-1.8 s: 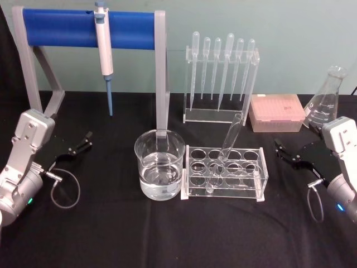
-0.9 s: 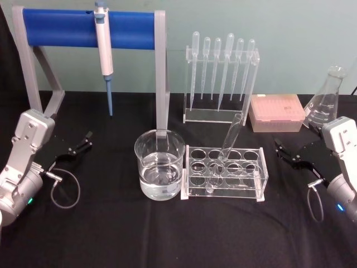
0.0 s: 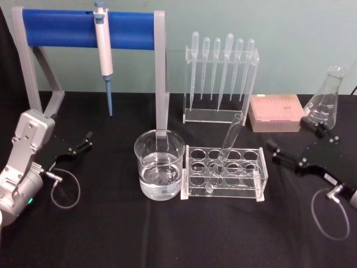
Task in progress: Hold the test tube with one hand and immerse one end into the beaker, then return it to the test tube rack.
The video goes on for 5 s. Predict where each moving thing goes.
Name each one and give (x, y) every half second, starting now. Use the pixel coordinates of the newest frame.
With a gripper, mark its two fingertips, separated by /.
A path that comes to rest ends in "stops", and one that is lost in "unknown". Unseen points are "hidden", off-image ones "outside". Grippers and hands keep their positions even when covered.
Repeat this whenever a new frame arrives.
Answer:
glass test tube: (224, 153) (224, 153) (224, 153) (224, 153) (224, 153) (224, 152) (224, 152) (225, 145) (226, 137) (237, 104) (237, 104)
robot's right gripper: (268, 148)/(299, 125) (236, 161)/(262, 140) (222, 149)/(248, 130) (215, 146)/(241, 128) (215, 145)/(240, 129) (221, 141)/(234, 132) (225, 139)/(232, 135) (225, 138)/(232, 134) (224, 125)/(230, 118) (235, 92)/(242, 86) (235, 90)/(241, 84)

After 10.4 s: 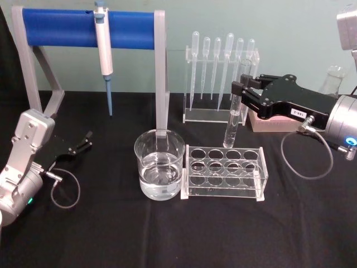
glass test tube: (237, 103) (213, 97) (177, 110) (163, 128) (164, 143) (163, 148) stops
robot's right gripper: (235, 90)/(242, 84) (209, 83)/(215, 76) (160, 91)/(166, 83) (157, 121)/(163, 114) (159, 133)/(165, 126) (157, 140)/(163, 133) stops

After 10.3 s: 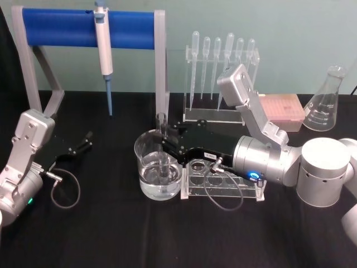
glass test tube: (163, 149) (163, 149) (163, 149) (163, 149) (163, 149) (165, 140) (169, 125) (172, 110) (197, 103) (218, 112) (225, 129)
robot's right gripper: (157, 139)/(163, 132) (157, 139)/(163, 132) (157, 139)/(163, 132) (157, 139)/(163, 132) (157, 139)/(163, 132) (157, 139)/(163, 132) (157, 129)/(162, 121) (162, 101)/(168, 94) (192, 84)/(198, 76) (224, 104)/(231, 97) (225, 119)/(231, 112)

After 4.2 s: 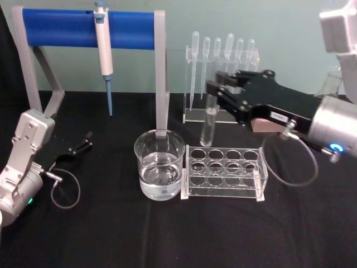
glass test tube: (213, 102) (221, 119) (225, 135) (223, 143) (220, 152) (219, 155) (220, 157) (224, 154) stops
robot's right gripper: (211, 89)/(218, 82) (225, 113)/(232, 106) (222, 123)/(229, 116) (219, 134)/(225, 127) (216, 144)/(222, 137) (216, 145)/(222, 138) (210, 149)/(226, 132) (223, 111)/(254, 84) (292, 108)/(334, 99) (297, 132)/(338, 125) (296, 133)/(336, 126)

